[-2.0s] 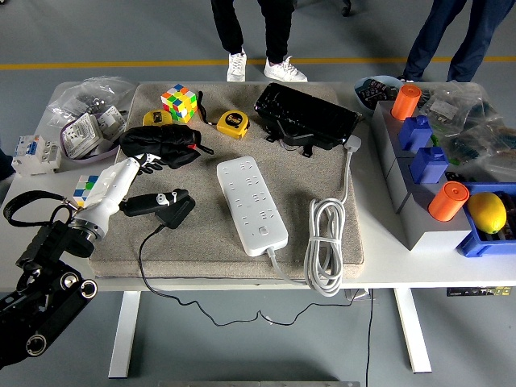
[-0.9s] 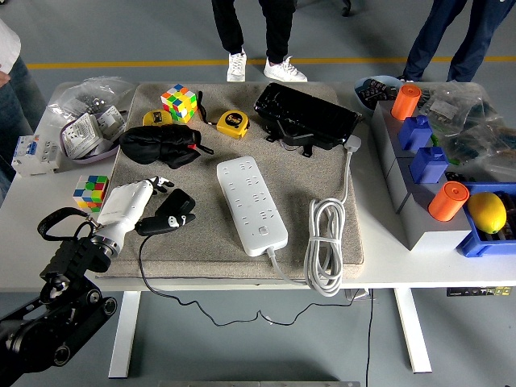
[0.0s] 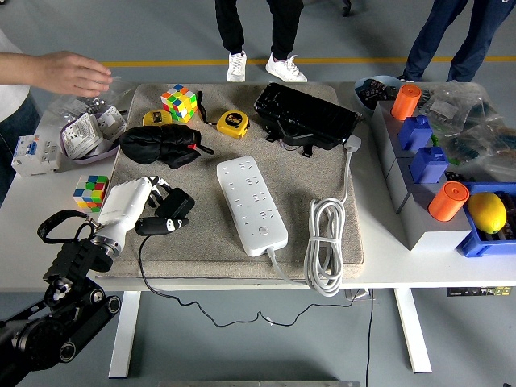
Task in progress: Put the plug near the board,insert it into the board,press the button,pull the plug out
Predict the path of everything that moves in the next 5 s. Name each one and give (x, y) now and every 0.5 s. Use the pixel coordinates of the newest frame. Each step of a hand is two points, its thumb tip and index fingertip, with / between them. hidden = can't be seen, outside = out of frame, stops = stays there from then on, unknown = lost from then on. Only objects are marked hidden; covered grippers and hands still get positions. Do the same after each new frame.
black power adapter plug: (175, 207) (177, 206) (198, 197) (229, 196) (233, 193) (228, 196) (226, 198) (225, 199) (223, 199) stops
robot hand: (189, 221)/(173, 191) (189, 219)/(175, 189) (209, 212)/(195, 179) (238, 212)/(230, 177) (240, 209)/(234, 175) (235, 212)/(229, 178) (233, 213)/(227, 180) (232, 215)/(226, 181) (230, 215)/(225, 180) stops
human hand: (98, 65)/(111, 73) (148, 69)/(164, 79) (206, 125)/(228, 142) (203, 131)/(231, 154) (206, 134)/(231, 155) (211, 135)/(235, 154) stops

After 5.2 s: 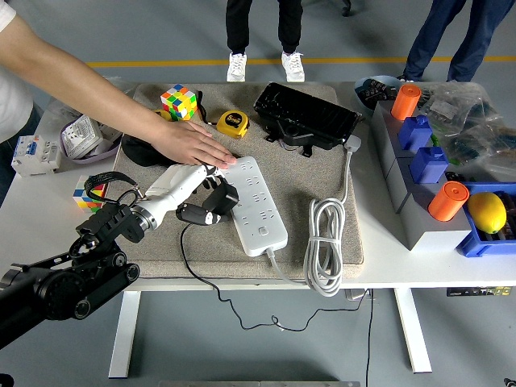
robot hand: (227, 217)/(225, 182) (234, 215)/(230, 177) (244, 200)/(235, 159) (237, 205)/(228, 173) (230, 213)/(224, 185) (238, 218)/(230, 188) (248, 218)/(240, 186) (258, 217)/(250, 186) (267, 212)/(261, 181) (280, 218)/(274, 185) (279, 250)/(283, 212)

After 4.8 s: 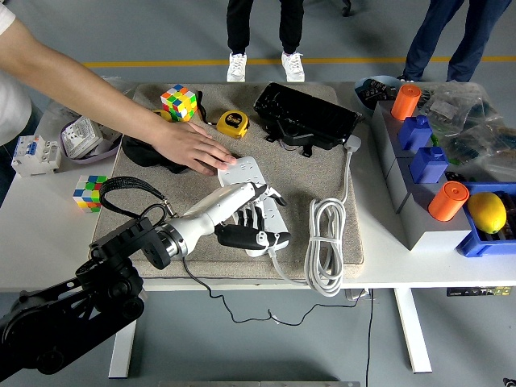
robot hand: (291, 235)/(285, 204) (260, 271)/(279, 223) (256, 276)/(274, 230) (250, 276)/(269, 229) (248, 276)/(268, 229) (259, 262)/(273, 218) (280, 224)/(283, 187) (272, 190)/(265, 159) (258, 177)/(249, 146) (255, 173)/(245, 142) (264, 181)/(256, 146)

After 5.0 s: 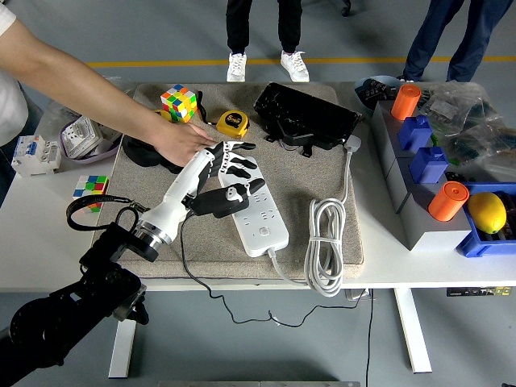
robot hand: (264, 181)/(256, 146) (277, 235)/(282, 202) (252, 275)/(267, 231) (253, 276)/(268, 231) (252, 276)/(268, 232) (259, 269)/(273, 225) (277, 226)/(283, 190) (285, 216)/(281, 168) (272, 211)/(264, 161) (258, 211)/(248, 168) (246, 209)/(235, 174)
human hand: (213, 139)/(233, 155) (213, 139)/(233, 155) (213, 139)/(233, 155) (213, 139)/(233, 155) (213, 139)/(233, 155) (213, 139)/(233, 155) (213, 139)/(233, 155) (210, 136)/(231, 154) (203, 122)/(215, 145) (208, 123)/(222, 142) (222, 129)/(240, 150)

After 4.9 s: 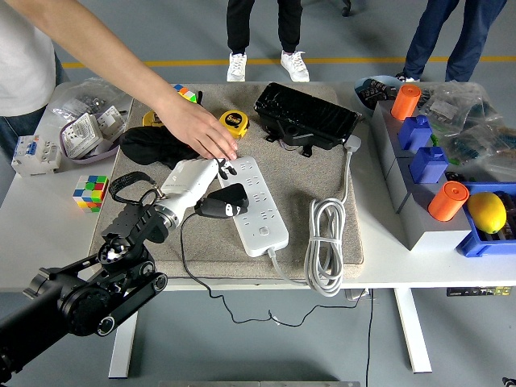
black power adapter plug: (228, 200) (227, 198) (230, 197) (234, 193) (233, 173) (190, 178) (183, 193) (178, 201) stops
robot hand: (247, 210)/(236, 173) (244, 209)/(232, 181) (246, 208)/(234, 180) (249, 203)/(238, 176) (249, 184)/(238, 156) (207, 188)/(193, 160) (199, 201)/(185, 177) (193, 206)/(183, 180) (195, 200)/(177, 163) (186, 180)/(163, 142) (151, 147)/(133, 129)
human hand: (220, 127)/(237, 148) (231, 135)/(250, 157) (228, 132)/(250, 156) (226, 125)/(249, 155) (167, 72)/(181, 85) (82, 8)/(87, 12) (13, 38)/(20, 32) outside outside outside outside

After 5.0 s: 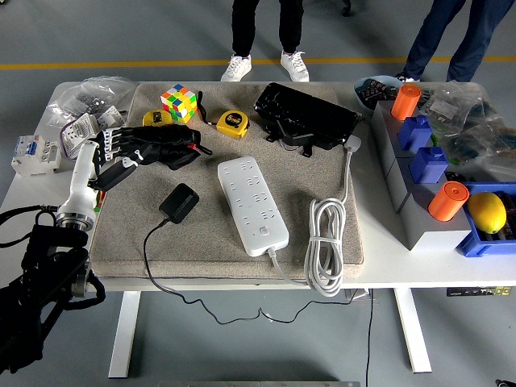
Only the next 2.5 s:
robot hand: (151, 147)/(133, 129) (110, 156)/(106, 135) (119, 148)/(111, 134) (123, 143)/(115, 130) (127, 142)/(120, 129) (128, 148)/(122, 135)

